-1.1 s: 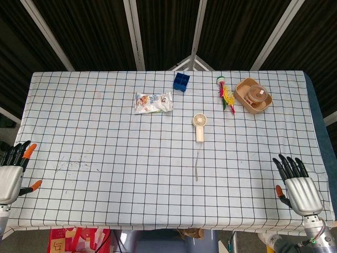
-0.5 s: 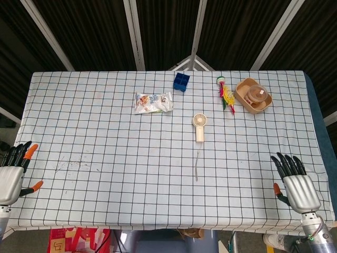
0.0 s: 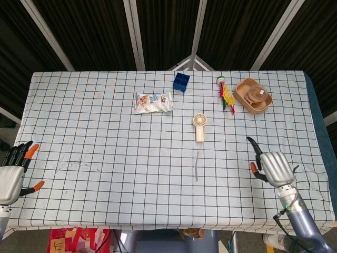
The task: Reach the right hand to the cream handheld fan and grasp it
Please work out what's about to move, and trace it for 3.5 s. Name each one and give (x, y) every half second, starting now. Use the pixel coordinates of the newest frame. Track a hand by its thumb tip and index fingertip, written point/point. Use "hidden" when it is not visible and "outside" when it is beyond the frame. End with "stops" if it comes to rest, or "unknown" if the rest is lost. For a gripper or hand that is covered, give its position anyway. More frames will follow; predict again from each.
right robot hand: (252, 163)/(247, 138) (217, 146)/(208, 127) (207, 143)/(199, 126) (209, 143)/(201, 126) (208, 143)/(201, 127) stops

